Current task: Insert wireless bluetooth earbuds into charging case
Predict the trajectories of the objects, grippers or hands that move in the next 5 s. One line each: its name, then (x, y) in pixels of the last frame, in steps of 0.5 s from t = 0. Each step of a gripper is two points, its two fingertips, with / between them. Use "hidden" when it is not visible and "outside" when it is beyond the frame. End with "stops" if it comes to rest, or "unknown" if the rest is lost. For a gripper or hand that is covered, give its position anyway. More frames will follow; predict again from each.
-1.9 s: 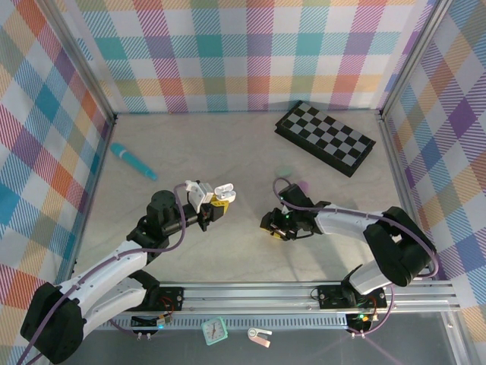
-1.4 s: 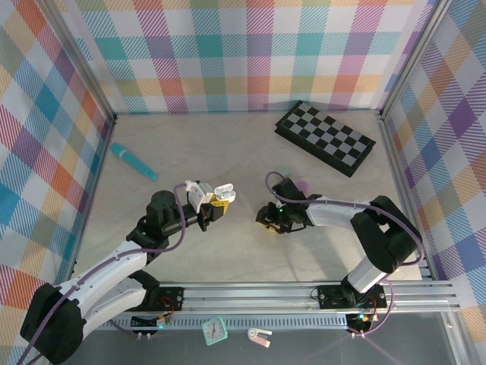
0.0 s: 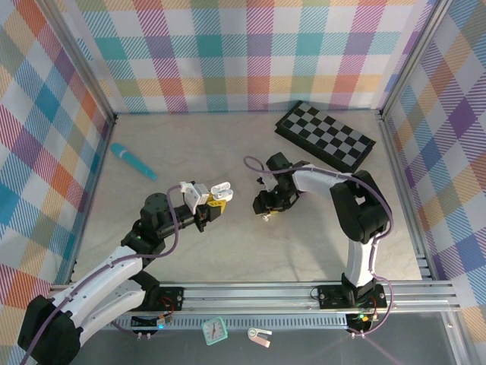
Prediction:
white charging case: (222, 192) (222, 193) (222, 193) (222, 193) (222, 194) (222, 194) (225, 197) (231, 199) (236, 201) stops
white earbud: (266, 218) (266, 220) (266, 221) (266, 224) (266, 227) (265, 228) (269, 222) hidden hidden hidden hidden
robot's left gripper: (221, 196)/(224, 200) (221, 196)/(224, 200) (222, 196)/(224, 200) (222, 196)/(224, 200) (221, 197)/(224, 201) (221, 197)/(224, 201) (223, 198)/(226, 202) (230, 201)/(233, 205) (234, 204)/(236, 208) stops
robot's right gripper: (258, 212)/(268, 210) (263, 218)/(272, 216) (259, 215)/(267, 213) (260, 219)/(268, 217) (262, 224)/(270, 222) (266, 224)/(270, 223) (271, 221)/(274, 220) (270, 195)/(273, 193) (263, 185)/(266, 182) (254, 190)/(256, 186) (249, 196)/(251, 192)

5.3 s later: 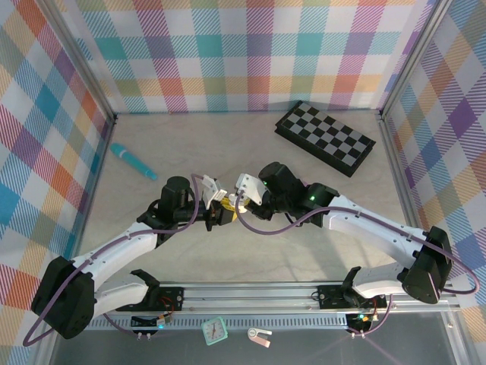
white charging case: (237, 202) (237, 202) (236, 201) (235, 200) (235, 200) (235, 202) (237, 207) (238, 208) (244, 203) (256, 195) (257, 197)
robot's left gripper: (238, 206)/(239, 210) (238, 205)/(239, 209) (237, 204)/(239, 209) (237, 202)/(238, 207) (234, 202)/(236, 206) (234, 201)/(235, 206) (237, 207)/(238, 212) (237, 206)/(238, 212) (231, 190)/(241, 218) (231, 200)/(244, 224) (231, 201)/(244, 225)
robot's right gripper: (248, 198)/(251, 193) (245, 205)/(250, 193) (248, 185)/(261, 172) (230, 177)/(244, 170) (232, 186)/(246, 178) (243, 189)/(256, 174) (251, 212)/(251, 189) (243, 208)/(243, 200) (254, 197)/(256, 191) (261, 189)/(266, 189) (257, 192)/(268, 193)

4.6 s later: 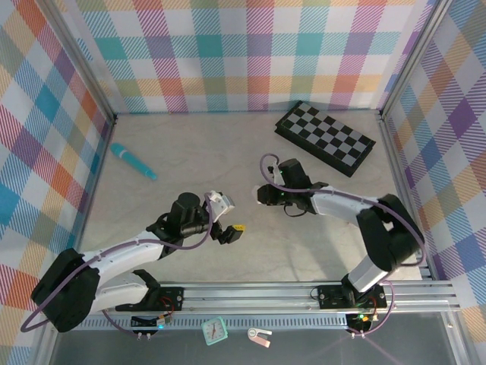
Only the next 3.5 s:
robot's left gripper: (231, 202)/(244, 226) (229, 199)/(243, 223) (184, 180)/(210, 193) (160, 187)/(186, 191) (156, 174)/(182, 175) stops
robot's right gripper: (261, 192)/(265, 192) (258, 191)/(271, 192) (290, 170)/(316, 166) (318, 182)/(343, 182) (315, 177)/(339, 176) (316, 174)/(340, 173) (321, 176)/(346, 176) (323, 172)/(348, 172)

